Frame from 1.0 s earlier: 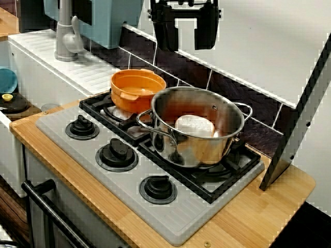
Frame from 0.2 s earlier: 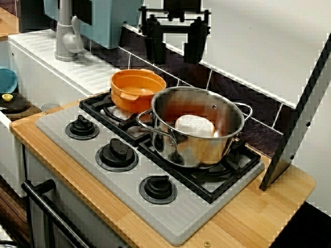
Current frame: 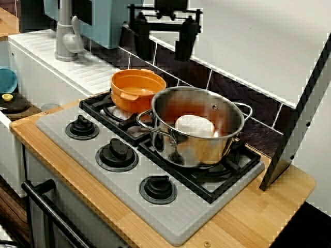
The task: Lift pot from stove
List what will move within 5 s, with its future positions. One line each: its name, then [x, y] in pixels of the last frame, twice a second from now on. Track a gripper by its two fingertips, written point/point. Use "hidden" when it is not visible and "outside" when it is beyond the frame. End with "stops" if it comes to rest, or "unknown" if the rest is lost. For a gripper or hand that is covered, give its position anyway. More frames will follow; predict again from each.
black robot gripper: [146, 60]/[181, 60] [125, 49]/[163, 52] [111, 50]/[148, 53] [99, 59]/[135, 62] [87, 68]/[122, 70] [83, 76]/[117, 75] [82, 76]/[115, 75] [87, 78]/[120, 76] [93, 84]/[125, 82] [94, 97]/[126, 91] [102, 105]/[128, 95]

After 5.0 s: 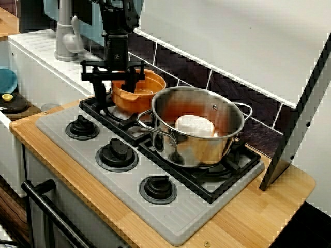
orange pot: [139, 91] [142, 90] [143, 91] [147, 82] [150, 74] [156, 67] [163, 59] [169, 50] [170, 46] [171, 43] [172, 40]
black robot gripper: [102, 105]/[128, 95] [113, 103]/[124, 91] [113, 103]/[124, 91] [116, 93]/[127, 81] [119, 84]/[130, 73] [126, 78]/[136, 66] [132, 70]/[143, 57] [137, 62]/[148, 49] [139, 58]/[149, 45] [140, 55]/[150, 42] [141, 53]/[151, 40]

